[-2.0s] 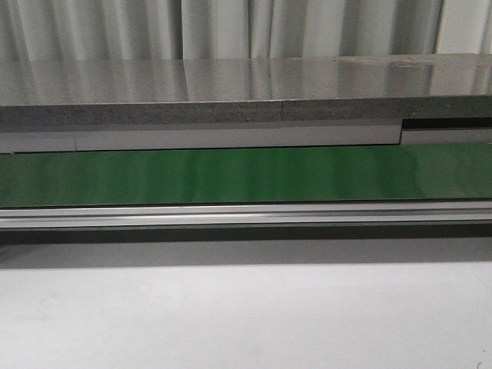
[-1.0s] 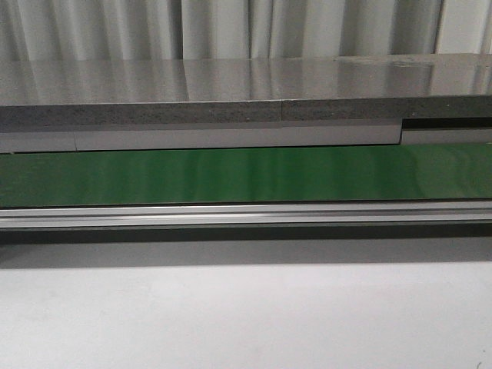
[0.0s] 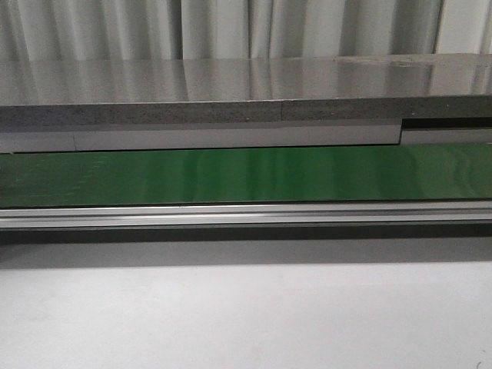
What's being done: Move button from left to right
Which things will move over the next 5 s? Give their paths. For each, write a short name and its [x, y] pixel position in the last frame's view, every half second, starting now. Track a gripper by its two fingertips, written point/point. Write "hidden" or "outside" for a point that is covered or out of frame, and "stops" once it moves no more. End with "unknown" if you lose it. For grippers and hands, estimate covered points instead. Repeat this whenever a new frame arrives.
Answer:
black push button with yellow cap: hidden [3, 160] [11, 163] [23, 169] [48, 170] [79, 170] [111, 169] [143, 168] [170, 168] [201, 167] [233, 167]

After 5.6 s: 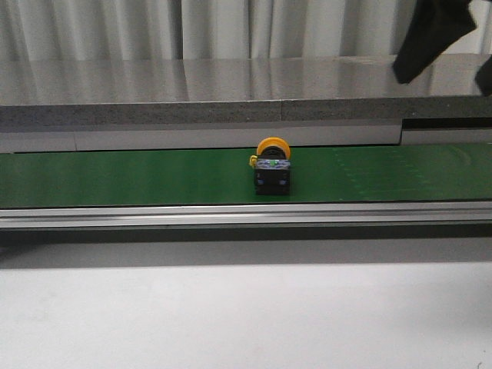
black push button with yellow cap: [272, 166] [303, 165] [331, 165] [358, 147] [397, 79] hidden hidden hidden hidden hidden hidden
robot's right gripper: [411, 72]/[484, 83] [315, 134]/[374, 140] [308, 158]/[364, 163] [318, 177]/[355, 179] [417, 72]/[456, 64] outside outside outside outside outside outside

